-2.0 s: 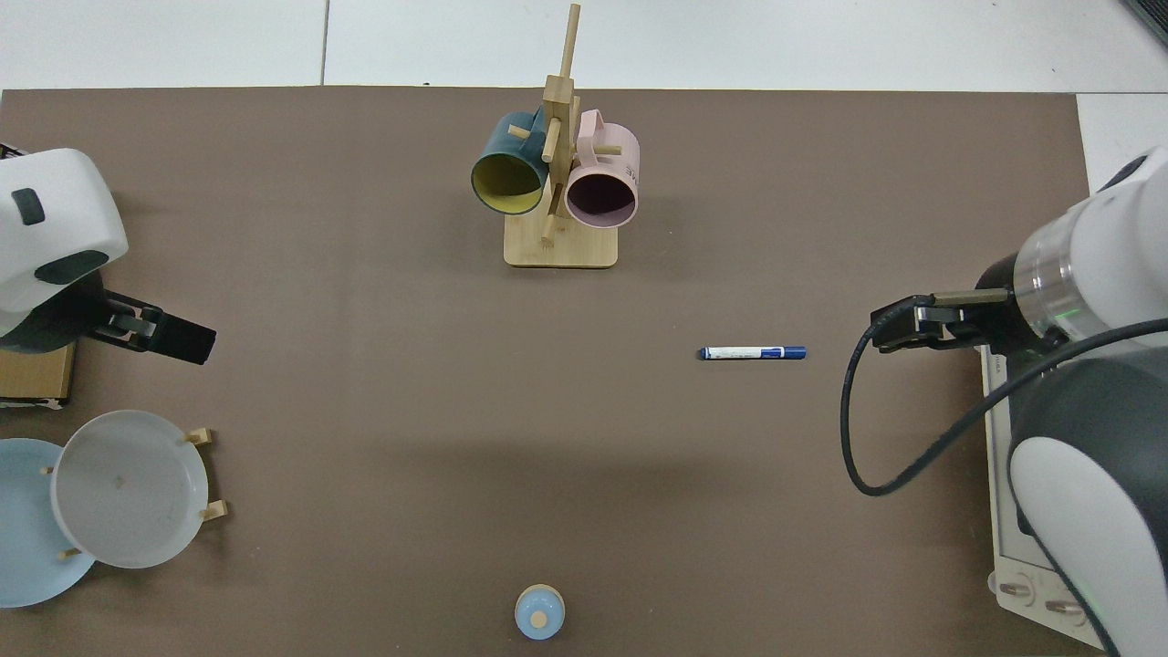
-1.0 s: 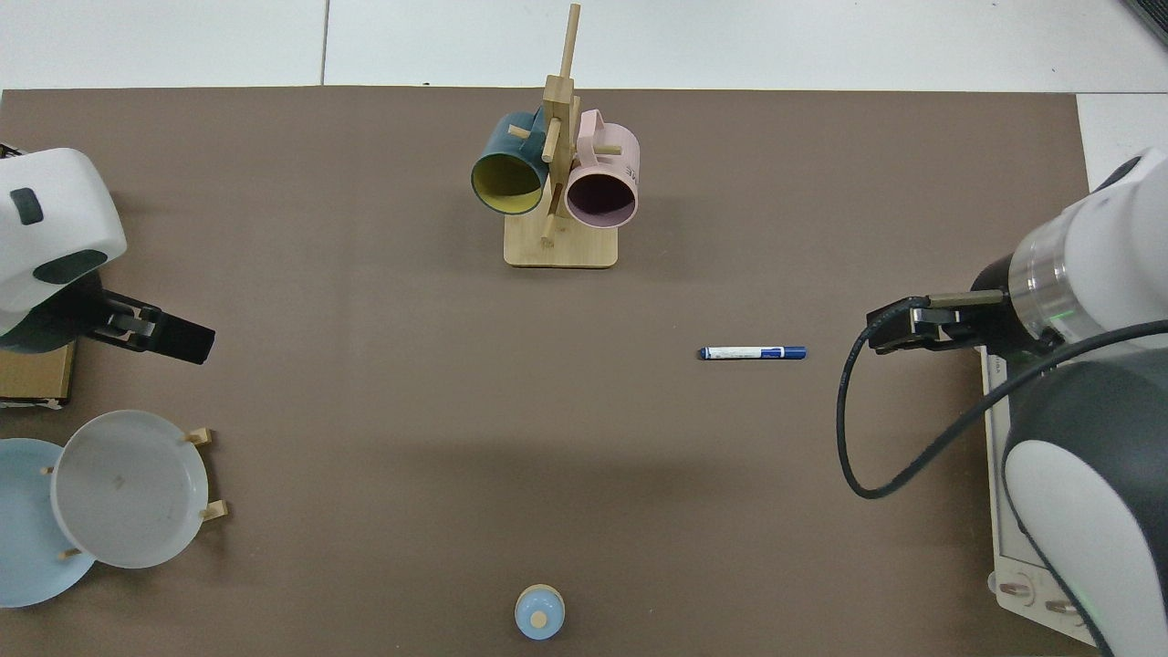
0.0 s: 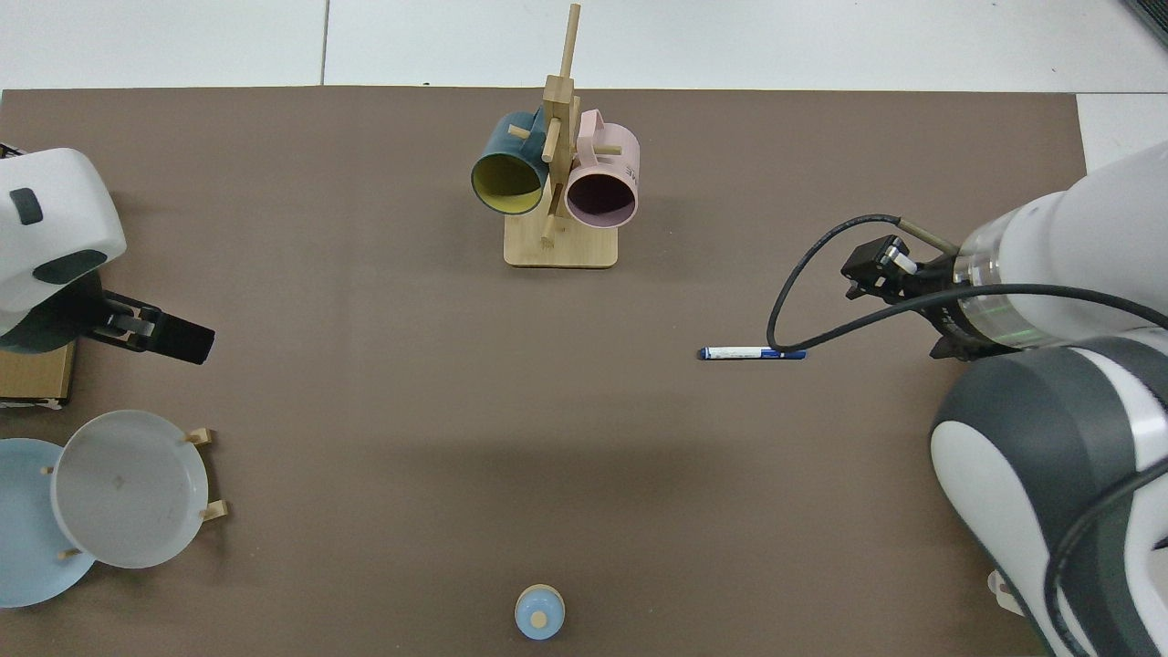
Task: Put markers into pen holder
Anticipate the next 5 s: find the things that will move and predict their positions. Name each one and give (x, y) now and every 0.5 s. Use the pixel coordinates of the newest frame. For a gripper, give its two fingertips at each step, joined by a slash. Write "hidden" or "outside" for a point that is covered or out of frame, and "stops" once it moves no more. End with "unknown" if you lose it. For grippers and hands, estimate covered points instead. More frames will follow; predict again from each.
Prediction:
white marker with blue cap: (752, 352) (752, 352) (752, 352) (752, 352) (758, 357) (772, 370) (760, 375) (632, 399) (515, 430) (486, 430) (484, 424)
robot's left gripper: (203, 348)/(104, 320) (202, 352)/(103, 324) (203, 353)/(104, 325) (203, 354)/(104, 325) (203, 354)/(104, 326) (203, 355)/(104, 326) (202, 357)/(108, 324) (246, 385)/(180, 322) (330, 448)/(310, 361) (450, 448)/(434, 362) (470, 441)/(458, 381)
robot's right gripper: (933, 347)/(855, 292) (877, 360)/(844, 288) (838, 385)/(821, 320) (791, 393)/(775, 332) (778, 386)/(765, 334) (794, 370)/(791, 359) (789, 375)/(784, 363) (669, 401)/(666, 386) (546, 435)/(543, 419) (521, 433)/(519, 417) (525, 428)/(523, 412)

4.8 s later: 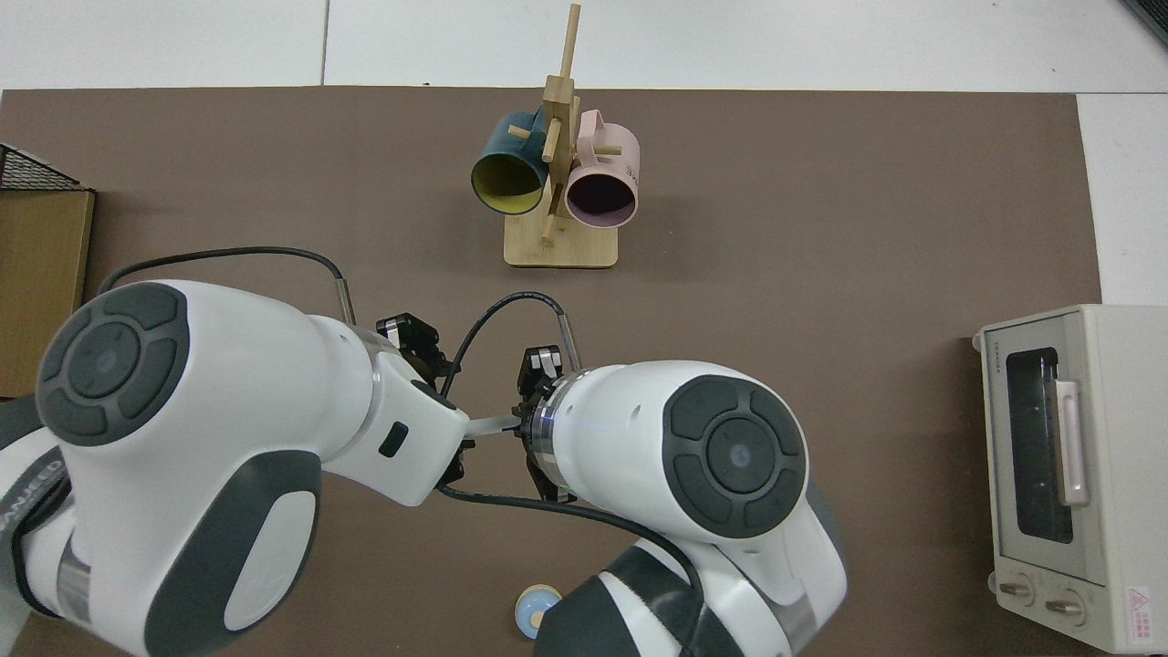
white marker with blue cap: (482, 427) (486, 418) (490, 410) (480, 407) (432, 402) (303, 368) (162, 329) (27, 304) hidden hidden hidden
robot's left gripper: (466, 445)/(452, 373) (476, 428)/(473, 411) (473, 426)/(469, 409) (466, 424)/(461, 408) (419, 423)/(414, 407) (305, 398)/(299, 383) (124, 352)/(118, 334) outside outside outside outside
robot's right gripper: (523, 430)/(521, 414) (528, 420)/(526, 405) (554, 417)/(551, 367) (683, 409)/(648, 328) (868, 352)/(792, 310) (924, 354)/(834, 341) (983, 348)/(888, 345) (1010, 313)/(912, 320) (1037, 323)/(936, 330) (1066, 356)/(961, 359) (1062, 359)/(956, 355)

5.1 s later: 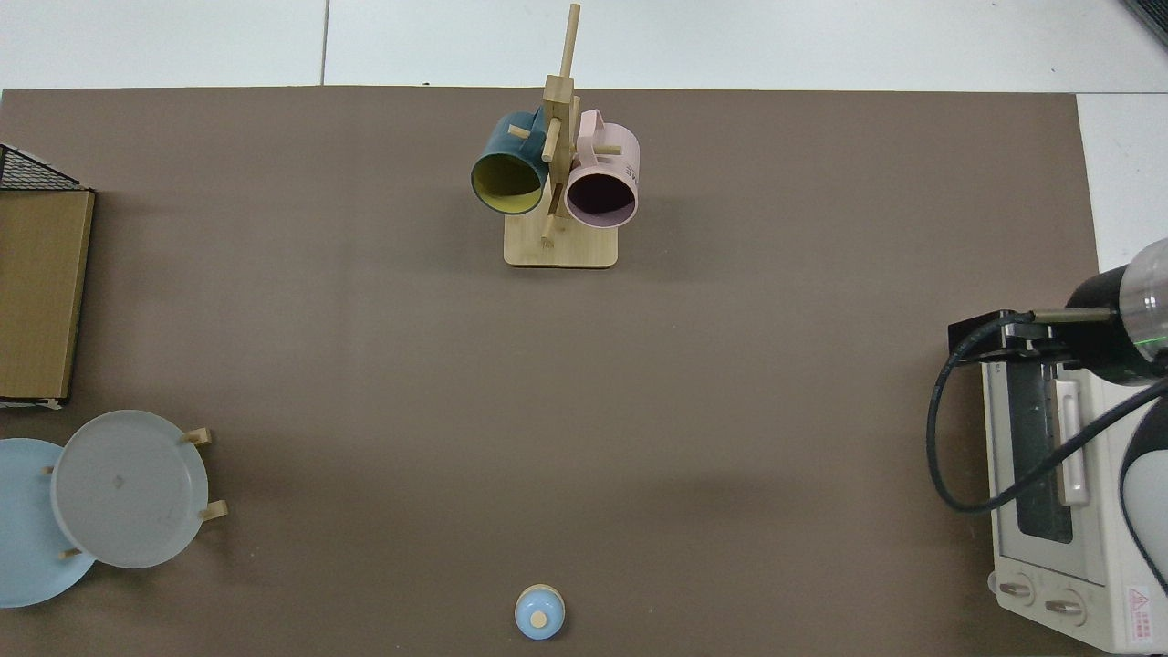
robot's left gripper: outside outside outside outside outside outside outside outside outside outside (38, 414)/outside

